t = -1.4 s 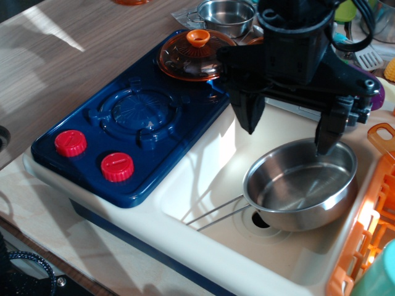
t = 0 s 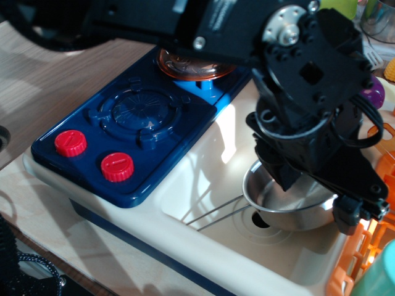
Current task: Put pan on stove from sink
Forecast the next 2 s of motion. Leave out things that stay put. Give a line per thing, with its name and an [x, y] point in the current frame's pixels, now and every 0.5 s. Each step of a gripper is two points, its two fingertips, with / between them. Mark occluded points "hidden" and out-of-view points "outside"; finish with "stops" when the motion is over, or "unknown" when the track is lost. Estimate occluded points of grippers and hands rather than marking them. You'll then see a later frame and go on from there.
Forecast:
steel pan with wire handle: [299, 185] [299, 185] [298, 184] [287, 163] [264, 116]
black robot gripper: [285, 191]/[347, 234] [285, 197]/[337, 228] [305, 205]/[332, 223] [309, 184]/[325, 196] [296, 139]/[314, 149]

